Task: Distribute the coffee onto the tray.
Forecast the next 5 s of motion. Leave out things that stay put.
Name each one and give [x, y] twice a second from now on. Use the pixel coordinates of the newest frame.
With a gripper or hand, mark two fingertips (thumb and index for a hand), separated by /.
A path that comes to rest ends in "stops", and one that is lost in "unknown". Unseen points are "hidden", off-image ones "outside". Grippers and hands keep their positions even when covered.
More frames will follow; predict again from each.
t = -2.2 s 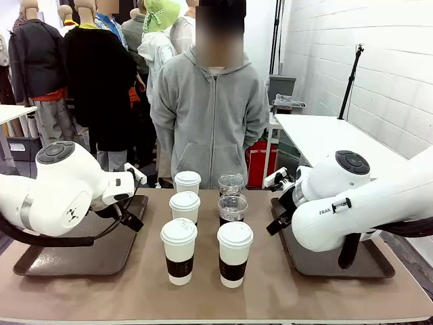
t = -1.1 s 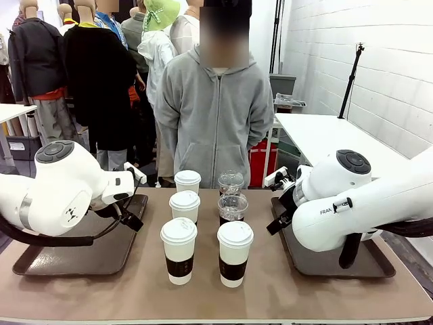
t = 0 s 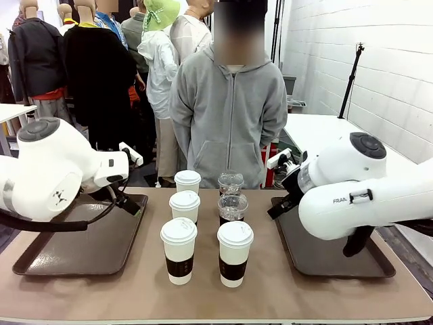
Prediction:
white lidded paper cup with black sleeve: [188, 194] [188, 194] [188, 194] [188, 194] [188, 194] [188, 194] [188, 194] [188, 194] [188, 192] [169, 178] [134, 175]
hand on the left: outside outside outside outside outside outside [178, 173]/[164, 181] [198, 169]/[177, 178] [202, 174]/[183, 182] [182, 160]/[161, 167] [146, 155]/[125, 161]
robot's left gripper: [137, 213]/[116, 199] [132, 206]/[111, 189] [127, 191]/[111, 173] [128, 178]/[116, 164] stops
robot's right gripper: [291, 201]/[270, 214] [298, 191]/[276, 204] [304, 178]/[285, 189] [310, 176]/[296, 186] [308, 177]/[295, 187] [309, 177]/[296, 187] [309, 177]/[296, 187] [309, 177]/[296, 187] [309, 177]/[296, 187] [309, 176]/[296, 186] [304, 162]/[293, 172]

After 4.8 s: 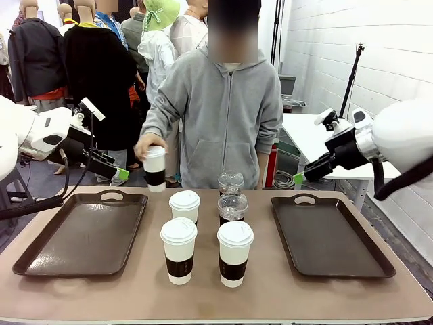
white lidded paper cup with black sleeve: [155, 169] [103, 184] [76, 194] [67, 201] [58, 208] stops
hand on the left: [167, 149]/[145, 156] [113, 164]/[94, 168] [115, 173]/[99, 175] [153, 177]/[141, 180] [192, 181]/[184, 184] [190, 191]/[185, 196] [188, 194]/[182, 198] [187, 193]/[182, 198] [187, 191]/[178, 198] [188, 186]/[169, 197] [190, 185]/[163, 200]
hand on the right: [255, 194]/[258, 201] [254, 193]/[256, 200] [254, 193]/[257, 199] [256, 193]/[258, 200] [257, 194]/[260, 200] [263, 194]/[265, 201] [265, 194]/[267, 201] [263, 194]/[265, 201] [261, 194]/[263, 201] stops
robot's right gripper: [307, 169]/[295, 179] [297, 156]/[289, 167] [289, 160]/[287, 171] [290, 161]/[289, 172] [288, 163]/[288, 173] [282, 169]/[283, 180] [272, 176]/[274, 189] [272, 176]/[274, 189] [268, 178]/[270, 190] [259, 182]/[259, 194] [252, 186]/[253, 197]

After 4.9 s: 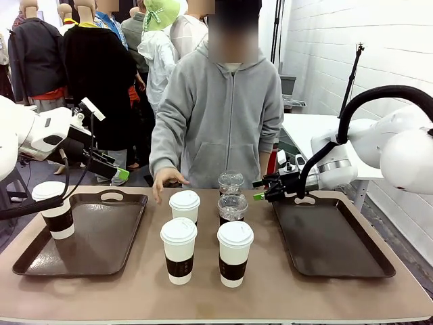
white lidded paper cup with black sleeve: [185, 217] [185, 217] [185, 203] [172, 182] [136, 170] [91, 175] [75, 189] stops
clear plastic iced coffee cup: [230, 195] [230, 195] [230, 195] [230, 195] [230, 195] [230, 195] [230, 195] [230, 195] [229, 194] [232, 189] [250, 173]
hand on the left: [189, 182]/[162, 197] [193, 199]/[168, 211] [194, 191]/[174, 205] [182, 171]/[164, 186] [147, 158]/[128, 171] [102, 163]/[83, 174] [88, 180]/[72, 183] [115, 181]/[105, 182] [199, 175]/[193, 179] [194, 185]/[188, 188] [188, 191]/[182, 196]
robot's right gripper: [253, 186]/[254, 197] [247, 188]/[248, 199] [242, 188]/[245, 199] [238, 189]/[241, 199] [236, 190]/[239, 200] [231, 191]/[235, 200] [230, 192]/[234, 200] [227, 193]/[230, 202] [224, 195]/[227, 202] [227, 193]/[230, 199] [245, 175]/[248, 180]

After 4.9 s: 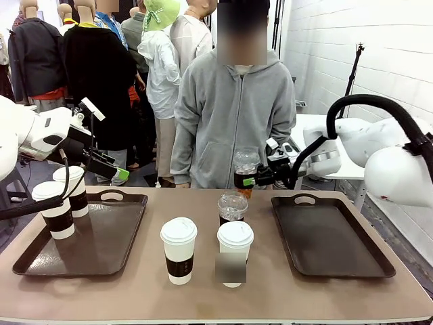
white lidded paper cup with black sleeve: [179, 251] [179, 251] [179, 251] [179, 251] [179, 251] [179, 251] [180, 243] [183, 223] [177, 200] [125, 195] [78, 217]
clear plastic iced coffee cup: [245, 173] [273, 171] [280, 175] [286, 179] [294, 184] [301, 192] [305, 197] stops
hand on the left: [189, 192]/[183, 196] [187, 190]/[181, 195] [186, 191]/[179, 195] [183, 190]/[177, 195] [184, 187]/[174, 193] [190, 206]/[162, 219] [195, 210]/[158, 227] [196, 193]/[166, 208] [190, 173]/[165, 185] [142, 171]/[111, 175] [97, 198]/[60, 191]
robot's right gripper: [240, 177]/[243, 183] [267, 174]/[272, 180] [279, 180]/[284, 186] [280, 182]/[284, 188] [291, 188]/[296, 195] [300, 197]/[304, 205] [300, 198]/[303, 206] [300, 198]/[303, 207] [303, 196]/[308, 206] [316, 200]/[320, 209] [321, 201]/[325, 210]

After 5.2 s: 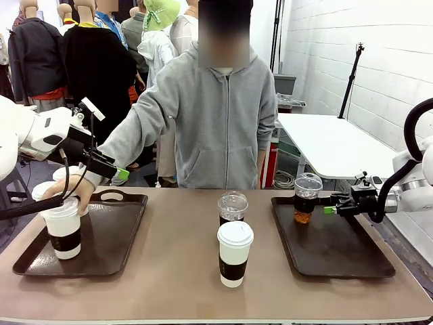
white lidded paper cup with black sleeve: [63, 227] [48, 230] stops
hand on the left: [81, 211]/[43, 198] [58, 216]/[24, 203] [148, 182]/[132, 182] [212, 174]/[204, 178] [200, 186]/[192, 191] [194, 188]/[186, 193] [189, 191]/[183, 196] [181, 193]/[175, 197] outside outside outside
hand on the right: [254, 187]/[256, 194] [253, 187]/[255, 194] [255, 190]/[258, 197] [262, 192]/[264, 200] [265, 194]/[267, 200] [262, 194]/[265, 200] [258, 190]/[261, 198] [254, 190]/[258, 196] [254, 188]/[260, 194] [272, 158]/[274, 169] [270, 144]/[277, 154]
robot's right gripper: [320, 202]/[324, 210] [320, 202]/[324, 210] [321, 202]/[325, 211] [325, 206]/[329, 216] [319, 212]/[325, 225] [311, 216]/[319, 231] [306, 218]/[314, 233] [307, 218]/[314, 233] [300, 214]/[306, 229] [284, 210]/[288, 225] [265, 213]/[270, 229]

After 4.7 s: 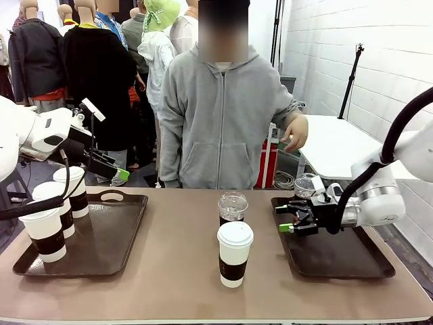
white lidded paper cup with black sleeve: [234, 253] [234, 253] [234, 253] [234, 253] [225, 230] [204, 178] [189, 156] [166, 170] [116, 190] [107, 195] [101, 198]
hand on the left: outside outside [178, 190]/[173, 194] [178, 188]/[172, 192] [176, 177]/[170, 182] [178, 153]/[174, 163] [182, 142]/[181, 160] [169, 156]/[159, 173] [129, 185]/[101, 183] [129, 186]/[110, 188] [144, 186]/[133, 190]
hand on the right: [282, 140]/[285, 150] [262, 147]/[271, 156] [240, 181]/[254, 195] [225, 213]/[240, 235] [213, 203]/[225, 224] [195, 158]/[203, 168] [195, 135]/[198, 144] [222, 145]/[222, 155] [254, 188]/[259, 192] [256, 190]/[260, 195] [259, 191]/[262, 197]
robot's right gripper: [276, 211]/[280, 227] [261, 212]/[265, 228] [271, 210]/[275, 226] [294, 211]/[297, 226] [296, 211]/[299, 226] [296, 211]/[299, 226] [295, 211]/[298, 226] [283, 209]/[287, 224] [267, 206]/[270, 222] [255, 210]/[258, 225] [256, 209]/[259, 224]

